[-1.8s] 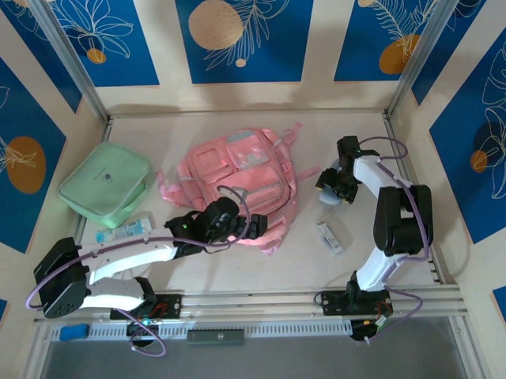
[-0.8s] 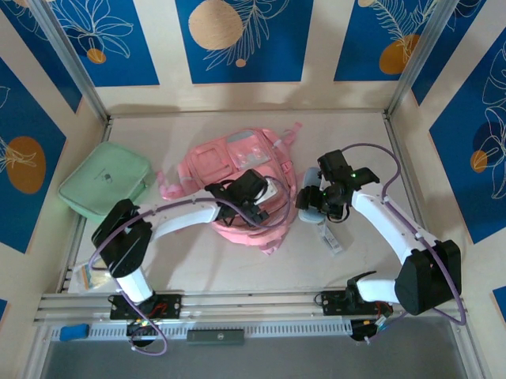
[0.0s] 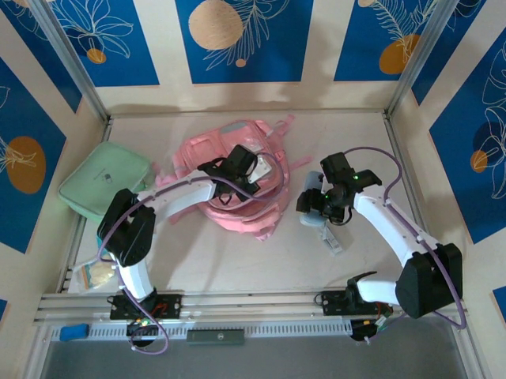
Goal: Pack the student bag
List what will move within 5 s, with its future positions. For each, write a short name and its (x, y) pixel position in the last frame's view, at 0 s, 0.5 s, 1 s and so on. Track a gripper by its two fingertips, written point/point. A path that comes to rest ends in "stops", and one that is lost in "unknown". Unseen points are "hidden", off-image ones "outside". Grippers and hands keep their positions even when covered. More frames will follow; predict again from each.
pink backpack: (232, 176) (236, 181) (243, 188) (245, 190) stops
light blue case: (313, 198) (298, 200) (273, 201) (267, 201) (263, 193) hidden hidden hidden hidden hidden hidden
robot's left gripper: (250, 183)/(250, 184) (252, 169)/(253, 170) (258, 167)/(259, 167) (257, 167)/(258, 167) (256, 167)/(257, 167) (257, 166)/(258, 166) (256, 165)/(257, 165) (265, 175)/(275, 175) (215, 198)/(229, 195) (186, 206)/(200, 199) (182, 213)/(197, 205)
robot's right gripper: (303, 210)/(324, 217) (292, 214)/(313, 219) (262, 203)/(284, 208) (272, 202)/(287, 208) (266, 194)/(270, 197) (258, 183)/(262, 187) (263, 180)/(275, 190) (291, 195)/(304, 203) (270, 219)/(284, 220) (223, 218)/(236, 220) (221, 217)/(231, 222)

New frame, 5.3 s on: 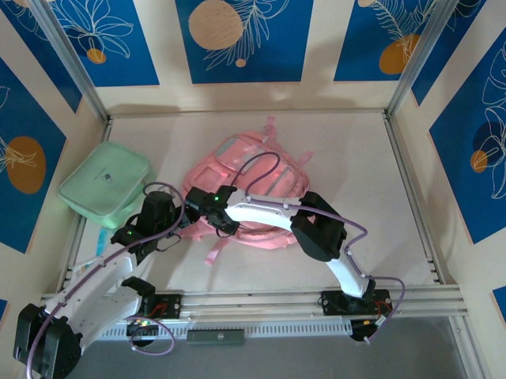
pink backpack: (248, 191) (248, 191) (249, 191) (252, 189) (259, 188) (260, 187) (259, 189) (258, 189) (255, 188) (251, 188) (255, 191)
robot's left gripper: (181, 215)/(197, 207) (182, 217)/(198, 209) (194, 223)/(205, 216) (207, 214)/(217, 205) (209, 207)/(220, 196) (205, 202)/(218, 193) (212, 204)/(222, 195) (234, 220)/(240, 213) (240, 214)/(240, 214) (221, 204)/(221, 204) (214, 197)/(220, 193)
robot's right gripper: (224, 219)/(231, 222) (228, 220)/(229, 221) (228, 220)/(228, 220) (229, 218)/(229, 218) (241, 219)/(241, 219) (262, 227)/(262, 227) (256, 229)/(256, 229) (254, 228)/(254, 228) (254, 227)/(254, 227) (264, 221)/(264, 221) (253, 228)/(253, 227)

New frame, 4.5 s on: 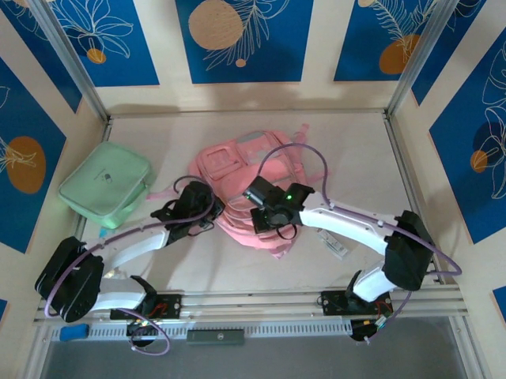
pink backpack: (251, 188) (255, 191) (259, 195) (259, 195) (259, 195) (259, 195) (259, 195) (259, 195) (259, 195) (257, 194) (253, 193)
robot's left gripper: (220, 204)/(221, 204) (213, 197)/(220, 192) (229, 217)/(236, 209) (227, 221)/(232, 214) (224, 224)/(228, 218) (220, 227)/(222, 223) (211, 222)/(213, 220) (210, 206)/(216, 200) (234, 232)/(241, 223) (237, 223)/(238, 221) (209, 208)/(210, 208)
robot's right gripper: (265, 221)/(265, 221) (253, 228)/(253, 228) (250, 229)/(250, 229) (248, 233)/(248, 233) (245, 237)/(248, 237) (257, 235)/(258, 235) (286, 226)/(286, 226) (270, 228)/(270, 228) (269, 229)/(269, 229) (268, 228)/(268, 228) (286, 218)/(286, 218)

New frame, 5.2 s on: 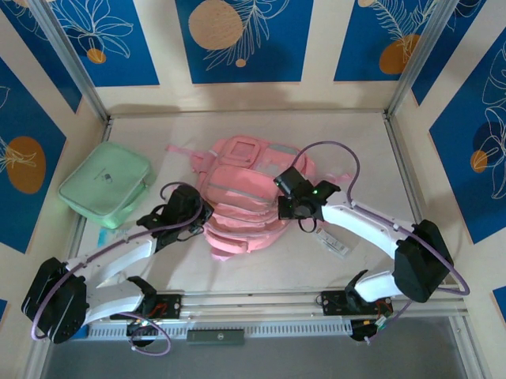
pink backpack: (251, 193) (250, 192) (246, 191) (244, 190) (245, 190) (245, 190) (243, 190) (236, 190) stops
robot's left gripper: (209, 209)/(209, 208) (208, 206)/(208, 206) (200, 198)/(202, 197) (199, 205)/(205, 201) (225, 215)/(232, 211) (230, 216)/(238, 213) (227, 212)/(235, 208) (198, 200)/(206, 195) (190, 209)/(204, 201) (206, 226)/(229, 220) (213, 222)/(240, 211)
robot's right gripper: (292, 208)/(292, 208) (299, 189)/(299, 189) (294, 192)/(298, 192) (278, 201)/(289, 204) (266, 195)/(277, 199) (266, 186)/(276, 190) (268, 191)/(270, 191) (250, 197)/(250, 197) (248, 197)/(248, 197) stops

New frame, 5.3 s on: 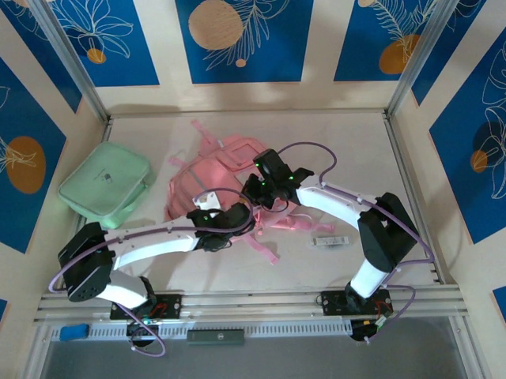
robot's left gripper: (208, 224)/(235, 211) (207, 226)/(232, 211) (202, 229)/(225, 221) (226, 218)/(241, 215) (222, 221)/(233, 215) (218, 222)/(228, 216) (223, 213)/(226, 211) (218, 210)/(220, 209) (214, 216)/(220, 215) (213, 217)/(216, 216) (211, 215)/(213, 215)

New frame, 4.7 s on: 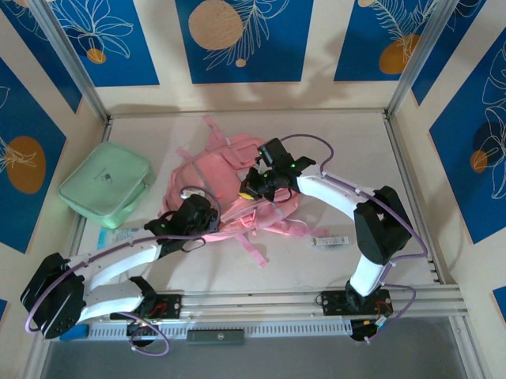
pink backpack: (230, 188) (230, 185) (225, 187) (221, 189) (231, 183) (238, 178) (237, 178) (236, 178) (237, 178) (238, 180) (235, 182)
robot's left gripper: (213, 216)/(215, 216) (214, 217)/(216, 216) (231, 217)/(232, 217) (228, 220)/(229, 220) (208, 224)/(209, 224) (227, 219)/(234, 220) (251, 207)/(262, 207) (254, 205)/(259, 204) (250, 202)/(250, 202) (235, 205)/(236, 205) (238, 210)/(239, 210)
robot's right gripper: (243, 193)/(243, 193) (243, 184)/(244, 184) (248, 175)/(254, 178) (238, 197)/(239, 198) (270, 175)/(271, 175) (260, 183)/(266, 187) (258, 185)/(260, 187) (258, 187)/(259, 188) (259, 185)/(259, 186) (262, 181)/(264, 183) (247, 191)/(254, 197)

